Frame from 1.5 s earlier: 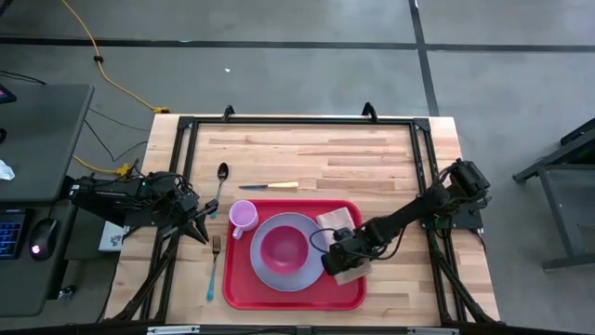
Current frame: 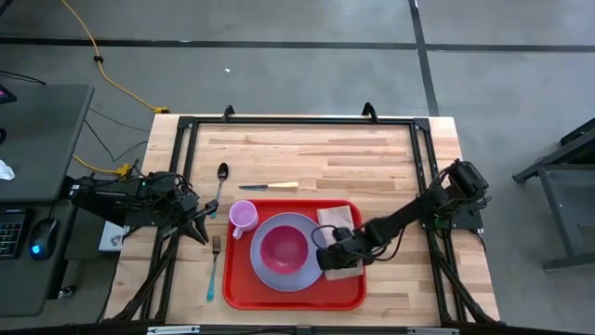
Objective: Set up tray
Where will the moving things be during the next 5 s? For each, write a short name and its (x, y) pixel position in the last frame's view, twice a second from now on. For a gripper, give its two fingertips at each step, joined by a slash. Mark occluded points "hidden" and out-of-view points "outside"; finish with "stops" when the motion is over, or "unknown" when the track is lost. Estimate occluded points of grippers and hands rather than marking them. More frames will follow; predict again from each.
robot's right gripper: (330, 269)/(334, 268) (329, 270)/(332, 270) (329, 272)/(333, 271) (330, 273)/(334, 273) (336, 268)/(340, 268) (332, 248)/(336, 247) (332, 227)/(336, 227) (333, 217)/(337, 216) (337, 215)/(341, 214) (339, 218)/(343, 217) (342, 221)/(346, 219)

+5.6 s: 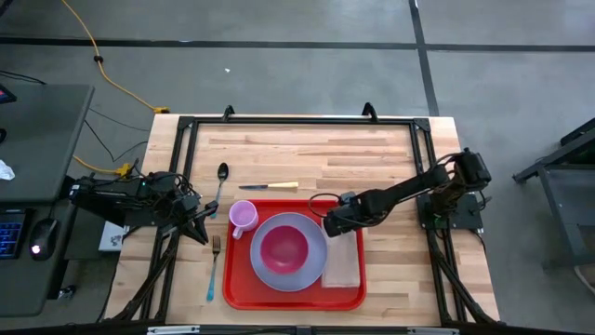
robot's left gripper: (208, 243)/(204, 245) (208, 243)/(204, 245) (208, 243)/(204, 245) (216, 236)/(212, 238) (222, 228)/(220, 229) (226, 222)/(225, 223) (221, 221)/(220, 220) (221, 235)/(220, 236) (209, 262)/(209, 265) (206, 270)/(208, 272) (212, 263)/(215, 265)
robot's right gripper: (343, 228)/(347, 226) (340, 221)/(344, 220) (335, 211)/(339, 210) (324, 199)/(327, 198) (319, 191)/(323, 190) (306, 180)/(309, 178) (307, 168)/(310, 166) (307, 169)/(310, 167) (307, 170)/(309, 168) (313, 166)/(315, 163) (320, 169)/(322, 166)

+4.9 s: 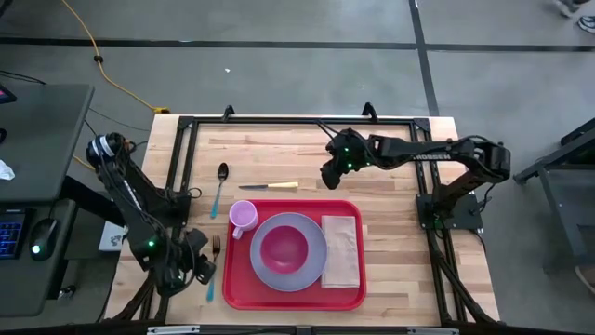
fork with teal handle: (214, 268) (214, 268) (214, 268) (214, 268) (214, 268) (214, 268) (214, 268) (214, 268) (208, 264) (204, 263) (202, 256)
robot's left gripper: (210, 264)/(213, 266) (208, 266)/(211, 267) (216, 263)/(219, 263) (211, 263)/(217, 265) (204, 262)/(219, 264) (206, 263)/(218, 264) (212, 262)/(218, 263) (213, 263)/(214, 263) (207, 259)/(207, 259) (202, 260)/(202, 260) (200, 249)/(200, 249)
robot's right gripper: (320, 170)/(322, 167) (322, 162)/(325, 159) (327, 154)/(329, 151) (334, 154)/(336, 151) stops

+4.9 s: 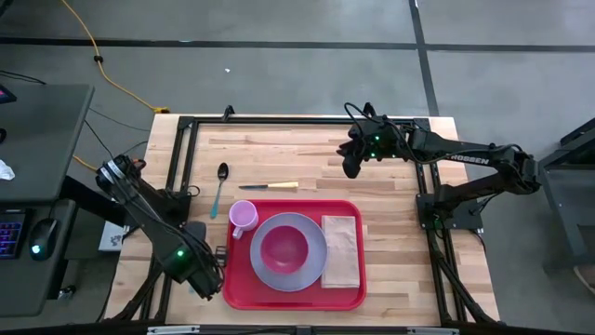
fork with teal handle: (201, 259) (209, 246) (245, 209) (282, 172) (299, 151) (312, 148) (317, 147) (319, 147) (321, 147) stops
robot's left gripper: (199, 253)/(199, 253) (215, 240)/(215, 240) (243, 203)/(243, 203) (283, 168)/(283, 168) (299, 146)/(299, 146) (312, 141)/(312, 141) (319, 141)/(319, 141) (319, 141)/(319, 141) (321, 140)/(321, 140) (323, 140)/(323, 141) (324, 143)/(325, 143)
robot's right gripper: (336, 152)/(338, 149) (334, 159)/(336, 155) (332, 166)/(333, 162) (328, 172)/(329, 169) (321, 169)/(324, 163) (318, 168)/(323, 158) (311, 170)/(317, 159) (312, 162)/(319, 152) (315, 157)/(318, 153) (317, 153)/(317, 153) (319, 153)/(319, 153)

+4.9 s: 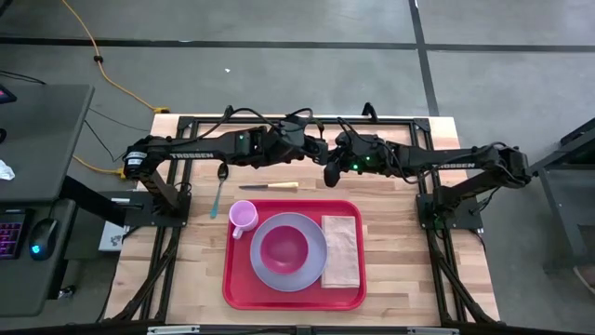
fork with teal handle: (324, 149) (326, 150) (329, 149) (327, 151) (327, 152) (328, 152) (328, 151) (331, 149) (340, 149) (340, 158) (341, 173)
robot's left gripper: (323, 143)/(324, 143) (325, 145)/(326, 145) (323, 146)/(330, 149) (322, 145)/(332, 150) (323, 147)/(332, 151) (320, 139)/(330, 143) (304, 123)/(314, 127) (262, 127)/(273, 132) (233, 123)/(243, 128) (214, 131)/(225, 137) (215, 151)/(225, 157)
robot's right gripper: (317, 153)/(317, 153) (320, 153)/(320, 153) (321, 151)/(321, 151) (321, 153)/(321, 153) (322, 153)/(322, 153) (323, 153)/(323, 153) (324, 151)/(324, 151) (329, 148)/(329, 148) (337, 149)/(337, 149) (339, 160)/(339, 160) (341, 176)/(341, 176)

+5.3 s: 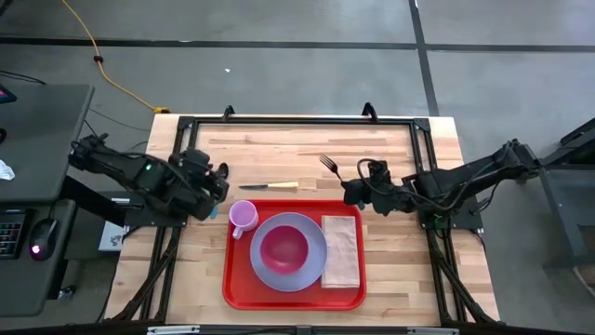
fork with teal handle: (342, 182) (345, 196) (348, 210) (350, 222) (349, 225) (357, 201) (369, 182) (381, 163) (389, 150) (392, 145) (393, 142)
robot's left gripper: (213, 164)/(222, 169) (218, 175)/(227, 181) (218, 176)/(227, 183) (218, 176)/(227, 183) (218, 179)/(227, 186) (219, 181)/(228, 187) (220, 181)/(229, 187) (221, 180)/(230, 187) (224, 180)/(233, 186) (225, 181)/(233, 186) (224, 186)/(233, 192)
robot's right gripper: (341, 183)/(341, 183) (339, 192)/(339, 192) (340, 204)/(340, 204) (346, 228)/(346, 228) (345, 222)/(345, 222) (356, 199)/(356, 199) (366, 181)/(366, 181) (373, 164)/(373, 164) (388, 143)/(388, 143) (388, 140)/(388, 140) (386, 138)/(386, 138)

